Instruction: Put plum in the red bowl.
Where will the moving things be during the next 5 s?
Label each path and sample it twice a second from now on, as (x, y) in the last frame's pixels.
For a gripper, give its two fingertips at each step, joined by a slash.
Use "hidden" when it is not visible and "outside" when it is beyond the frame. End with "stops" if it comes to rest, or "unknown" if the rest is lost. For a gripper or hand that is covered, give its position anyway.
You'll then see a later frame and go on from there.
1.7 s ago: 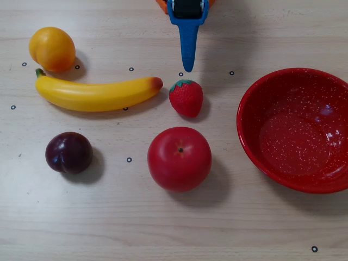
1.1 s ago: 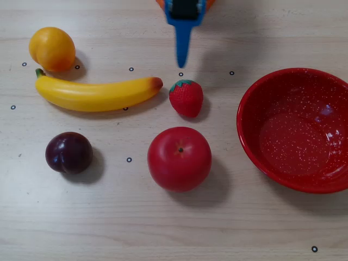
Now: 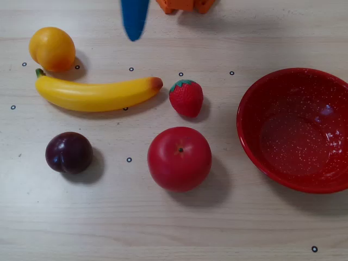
blue robot gripper: (135, 34)/(133, 39) (94, 58)/(84, 76) (66, 77)/(50, 118) (64, 94)/(52, 151) (65, 109)/(56, 167) (68, 117)/(61, 177) (71, 121)/(64, 183) (71, 121)/(62, 183) (71, 121)/(62, 181) (71, 121)/(64, 178) (71, 121)/(67, 173)

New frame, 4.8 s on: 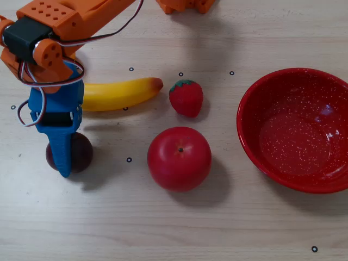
dark purple plum: (70, 152) (71, 145) (71, 138) (65, 121) (60, 104) (54, 88) (128, 71) (236, 74) (299, 82) (303, 120) (310, 143)
blue robot gripper: (71, 121)/(65, 176) (71, 121)/(68, 170) (71, 120)/(70, 163) (68, 104)/(62, 145) (66, 89)/(55, 127) (64, 73)/(48, 108) (134, 55)/(129, 88) (229, 58)/(250, 88) (282, 68)/(321, 94) (284, 88)/(329, 116) (265, 81)/(299, 100)

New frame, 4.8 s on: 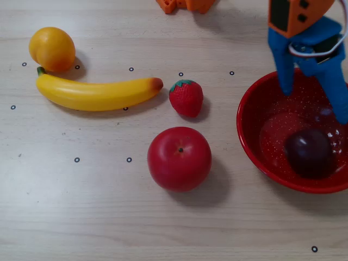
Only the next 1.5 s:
dark purple plum: (309, 152) (312, 130) (312, 127) (312, 124)
blue robot gripper: (287, 94)/(344, 122) (231, 63)/(232, 67) (212, 64)/(212, 69) (193, 65)/(193, 70)

